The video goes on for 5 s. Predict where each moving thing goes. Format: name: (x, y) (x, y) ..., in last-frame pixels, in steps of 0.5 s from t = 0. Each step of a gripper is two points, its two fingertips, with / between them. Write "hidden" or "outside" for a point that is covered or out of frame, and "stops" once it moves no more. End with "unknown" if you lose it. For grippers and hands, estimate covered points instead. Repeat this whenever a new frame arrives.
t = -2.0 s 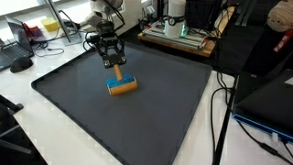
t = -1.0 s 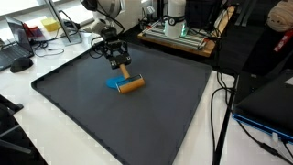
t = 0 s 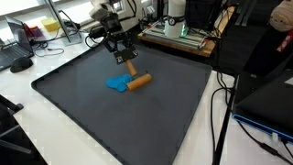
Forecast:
wooden roller: (136, 78) (138, 72) (134, 65) (129, 66) (125, 68) (120, 69) (118, 70) (116, 71) (116, 75) (116, 78) (117, 81)
gripper: (122, 59)/(131, 56) (124, 51)/(133, 48) (120, 43)/(130, 40) (110, 34)/(122, 31) (111, 41)/(121, 42) (109, 42)/(119, 47) (108, 43)/(118, 48) (106, 45)/(114, 52) (104, 49)/(111, 57) (108, 54)/(111, 64) (114, 57)/(114, 68)

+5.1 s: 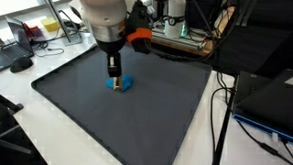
wooden roller: (117, 82) (117, 79) (115, 74) (110, 76) (105, 78) (100, 79) (98, 81) (99, 81) (101, 79) (104, 77) (106, 75)
gripper: (114, 58)/(114, 68) (117, 59)/(115, 70) (117, 55)/(113, 65) (116, 58)/(111, 67) (112, 60)/(105, 69) (112, 65)/(104, 73) (112, 69)/(104, 76) (112, 68)/(104, 75) (110, 61)/(102, 69) (109, 58)/(103, 66) (108, 53)/(104, 61)

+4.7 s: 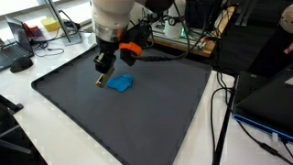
wooden roller: (105, 77) (107, 74) (109, 72) (110, 69) (114, 67) (119, 68) (121, 70) (120, 75) (120, 77) (121, 77) (123, 77)
gripper: (109, 57)/(104, 66) (108, 51)/(104, 59) (108, 47)/(106, 55) (106, 43)/(107, 50) (107, 40)/(111, 45) (111, 41)/(117, 45) (113, 45)/(118, 49) (112, 53)/(117, 57) (111, 56)/(117, 61) stops

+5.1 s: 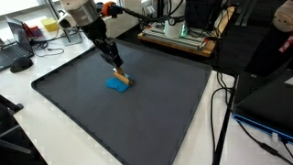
wooden roller: (123, 77) (125, 77) (125, 77) (126, 77) (127, 76) (133, 73) (143, 68) (150, 63) (152, 61) (151, 59) (142, 57)
gripper: (110, 57)/(116, 61) (111, 58)/(117, 61) (111, 59)/(118, 62) (112, 59)/(118, 63) (112, 60)/(119, 63) (113, 60)/(120, 63) (116, 59)/(122, 63) (135, 57)/(141, 60) (135, 55)/(141, 58) (135, 49)/(140, 52) (136, 37)/(141, 39)

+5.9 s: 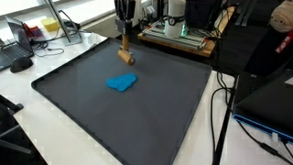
wooden roller: (126, 52) (121, 56) (124, 62) (123, 68) (123, 70) (124, 72) (121, 71) (118, 69) (116, 69) stops
gripper: (122, 28)/(127, 30) (123, 30)/(127, 33) (127, 37)/(130, 41) (130, 46)/(130, 51) (134, 53)/(134, 59) (133, 52)/(132, 58) (134, 50)/(132, 56) (131, 50)/(129, 56) (131, 52)/(127, 59) (131, 55)/(127, 61) (130, 53)/(126, 59)

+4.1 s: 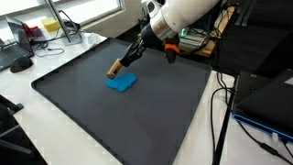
wooden roller: (115, 69) (115, 69) (115, 68) (115, 66) (114, 65) (110, 64) (109, 64) (105, 65) (102, 66) (102, 72) (104, 75)
gripper: (131, 53)/(127, 59) (132, 55)/(127, 62) (129, 51)/(125, 58) (126, 47)/(124, 53) (121, 40)/(120, 47) (113, 38)/(114, 45) (106, 35)/(109, 41) (97, 35)/(101, 40) (91, 38)/(94, 42) (89, 44)/(92, 48) (93, 50)/(97, 53)

